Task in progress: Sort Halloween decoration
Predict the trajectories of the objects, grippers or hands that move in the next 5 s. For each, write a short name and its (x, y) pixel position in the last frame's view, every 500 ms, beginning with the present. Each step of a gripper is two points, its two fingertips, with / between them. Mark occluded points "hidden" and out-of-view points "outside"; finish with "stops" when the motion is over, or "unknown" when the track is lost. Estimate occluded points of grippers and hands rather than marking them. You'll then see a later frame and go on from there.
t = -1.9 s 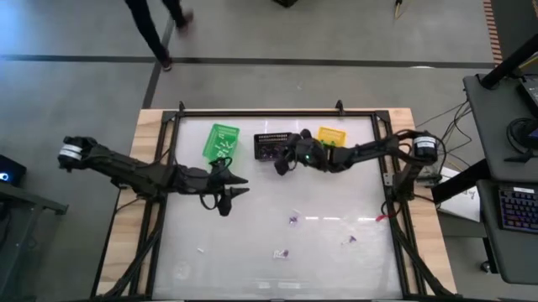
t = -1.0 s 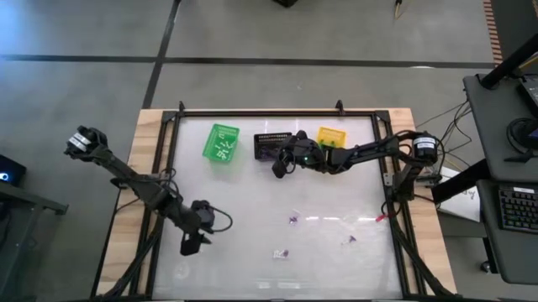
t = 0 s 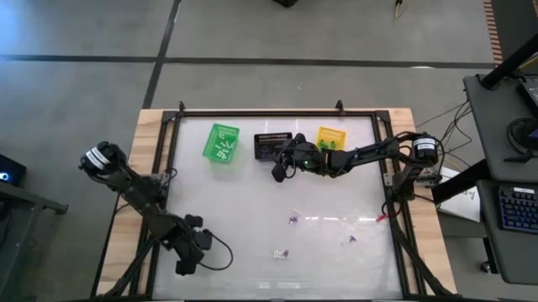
robot's left gripper: (200, 247)/(199, 253) (205, 248)/(205, 248) (221, 198)/(221, 198) (218, 143)/(218, 143) (217, 145)/(217, 145) (216, 144)/(219, 148) (236, 147)/(238, 152) (250, 165)/(252, 171) stops
robot's right gripper: (268, 154)/(273, 148) (268, 157)/(272, 151) (270, 161)/(273, 154) (272, 165)/(275, 158) (272, 166)/(276, 159) (279, 173)/(282, 166) (289, 200)/(292, 194) (322, 229)/(325, 225) (344, 242)/(344, 236) stops

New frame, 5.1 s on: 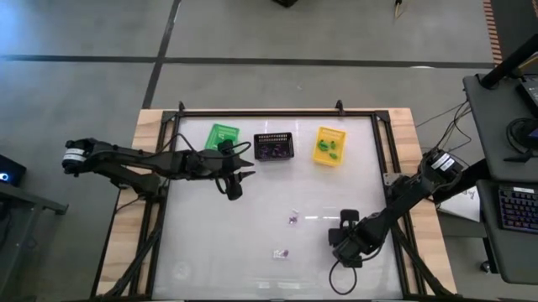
small white toy bone: hidden hidden (249, 149) (236, 147) (223, 145) stops
robot's left gripper: (253, 165)/(255, 171) (256, 165)/(257, 171) (247, 160)/(247, 167) (224, 152)/(225, 158) (219, 154)/(219, 159) (221, 157)/(221, 162) (231, 165)/(232, 170) (245, 177)/(246, 182) (250, 180)/(251, 185) stops
robot's right gripper: (342, 240)/(342, 239) (315, 225)/(315, 225) (262, 162)/(262, 162) (233, 143)/(233, 143) (223, 144)/(224, 141) (223, 148)/(226, 141) (249, 176)/(250, 168) (293, 199)/(295, 192) (327, 229)/(331, 224) (353, 246)/(361, 240) (349, 243)/(355, 239)

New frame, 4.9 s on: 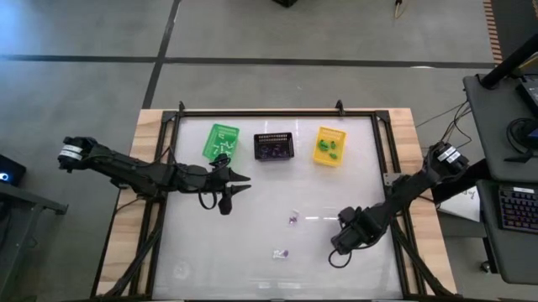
robot's left gripper: (250, 180)/(251, 185) (250, 180)/(251, 185) (251, 179)/(252, 184) (251, 179)/(252, 184) (252, 178)/(252, 184) (251, 179)/(252, 184) (260, 183)/(261, 188) (272, 201)/(272, 206) (286, 214)/(285, 219) (293, 218)/(292, 223) (291, 219)/(290, 224)
robot's right gripper: (351, 241)/(358, 237) (352, 241)/(352, 241) (339, 231)/(340, 231) (299, 164)/(299, 164) (284, 141)/(285, 141) (282, 142)/(285, 139) (280, 171)/(281, 166) (290, 190)/(291, 185) (299, 201)/(299, 196) (313, 203)/(313, 198) (317, 203)/(317, 198)

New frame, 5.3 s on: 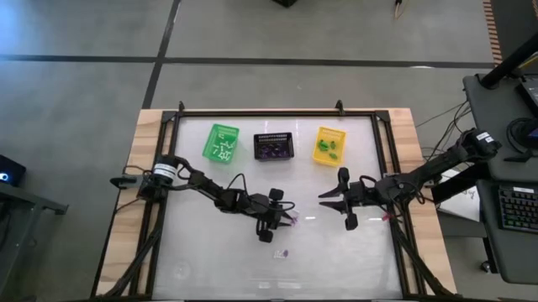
purple toy spider: (293, 221) (294, 221) (294, 221) (290, 216) (275, 187) hidden hidden hidden hidden hidden hidden
robot's left gripper: (292, 219)/(291, 224) (294, 219)/(293, 224) (292, 219)/(292, 219) (290, 218)/(290, 218) (272, 177)/(272, 177) (246, 171)/(246, 171) (231, 172)/(231, 172) (227, 173)/(230, 175) (223, 172)/(231, 176) (225, 171)/(232, 175) (229, 173)/(230, 173)

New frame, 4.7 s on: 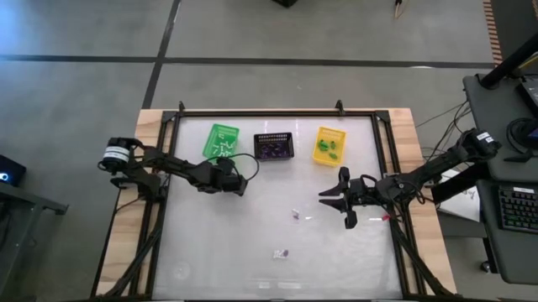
purple toy spider: hidden hidden hidden (260, 163) (265, 148) stops
robot's left gripper: (226, 171)/(233, 175) (230, 175)/(231, 175) (238, 178)/(238, 178) (260, 155)/(260, 155) (260, 145)/(260, 145) (260, 144)/(262, 147) (265, 151)/(268, 157) (260, 168)/(261, 175) (242, 182)/(243, 189) stops
robot's right gripper: (319, 200)/(318, 196) (319, 200)/(318, 195) (318, 200)/(318, 195) (318, 200)/(318, 195) (318, 197)/(318, 193) (318, 197)/(318, 192) (318, 192)/(318, 187) (307, 194)/(308, 191) (301, 202)/(302, 198) (299, 209)/(300, 203) (297, 210)/(299, 203)

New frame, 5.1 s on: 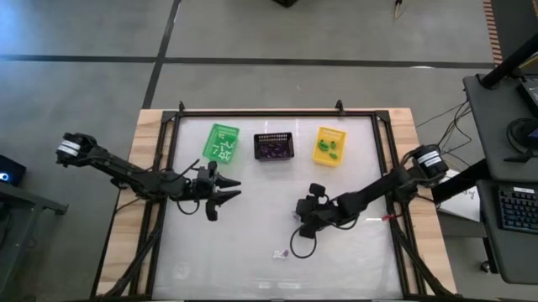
small white toy bone: (296, 211) (292, 208) (287, 205) (282, 203) (269, 201) (268, 202) (268, 203) (267, 203) hidden hidden hidden
robot's left gripper: (241, 184)/(241, 191) (241, 183)/(241, 190) (241, 184)/(241, 191) (248, 189)/(249, 196) (254, 197)/(254, 204) (267, 199)/(267, 207) (266, 201)/(266, 204) (266, 202)/(266, 202) (265, 200)/(265, 200) (238, 161)/(238, 161) (221, 142)/(222, 143)
robot's right gripper: (296, 211)/(297, 205) (295, 210)/(297, 206) (294, 208)/(294, 208) (284, 202)/(284, 202) (272, 201)/(272, 201) (267, 203)/(267, 203) (267, 203)/(267, 203) (267, 204)/(267, 203) (268, 204)/(268, 197) (270, 195)/(272, 188) (270, 195)/(272, 188)

